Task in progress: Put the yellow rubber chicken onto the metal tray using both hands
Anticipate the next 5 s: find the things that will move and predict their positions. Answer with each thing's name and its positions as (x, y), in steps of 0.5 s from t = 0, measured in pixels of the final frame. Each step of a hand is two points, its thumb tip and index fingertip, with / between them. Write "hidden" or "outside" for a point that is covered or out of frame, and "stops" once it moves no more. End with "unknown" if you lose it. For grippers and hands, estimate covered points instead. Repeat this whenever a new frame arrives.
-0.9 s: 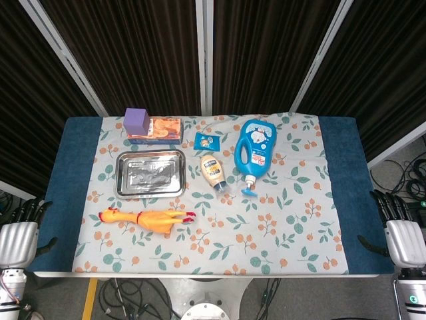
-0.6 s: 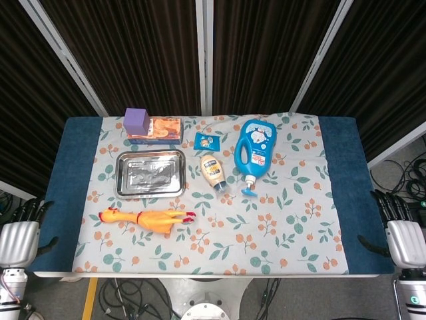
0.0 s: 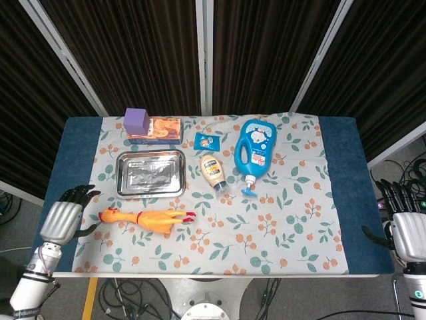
yellow rubber chicken: (150, 219) (150, 219) (150, 219) (151, 212) (149, 206) (172, 209) (195, 198) (204, 193) (205, 191) (205, 191) (206, 197)
left robot hand: (96, 225)/(100, 193) (121, 228)/(126, 203) (126, 226)/(131, 206) (127, 223)/(128, 211) (124, 222)/(122, 213) (145, 221)/(145, 211) (167, 208)/(167, 198) (176, 203)/(176, 193) stops
right robot hand: (363, 227)/(376, 182) (363, 227)/(376, 181) (365, 227)/(379, 183) (362, 228)/(376, 183) (356, 229)/(368, 183) (311, 223)/(306, 177) (263, 217)/(240, 174) (234, 208)/(210, 173) (228, 203)/(208, 174) (225, 202)/(206, 177) (222, 211)/(206, 187)

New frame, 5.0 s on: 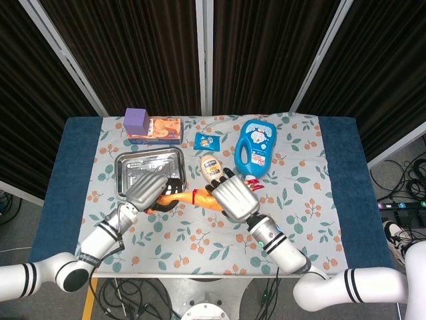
yellow rubber chicken: (206, 197) (206, 193) (206, 193) (207, 197) (207, 200) (202, 193) (172, 176) (159, 168) (159, 168) (153, 170) (153, 170)
left robot hand: (178, 201)/(178, 191) (178, 202)/(179, 191) (179, 202)/(180, 192) (179, 202)/(180, 192) (178, 202)/(180, 192) (173, 201)/(174, 191) (147, 188)/(147, 178) (137, 181)/(136, 171) (138, 183)/(138, 168) (127, 194)/(129, 161) (87, 213)/(82, 177)
right robot hand: (222, 211)/(206, 187) (228, 208)/(204, 171) (226, 206)/(207, 176) (224, 210)/(207, 185) (222, 214)/(206, 191) (232, 206)/(208, 164) (267, 204)/(250, 158) (292, 202)/(281, 155) (297, 201)/(287, 154) (305, 205)/(298, 157) (338, 221)/(342, 176)

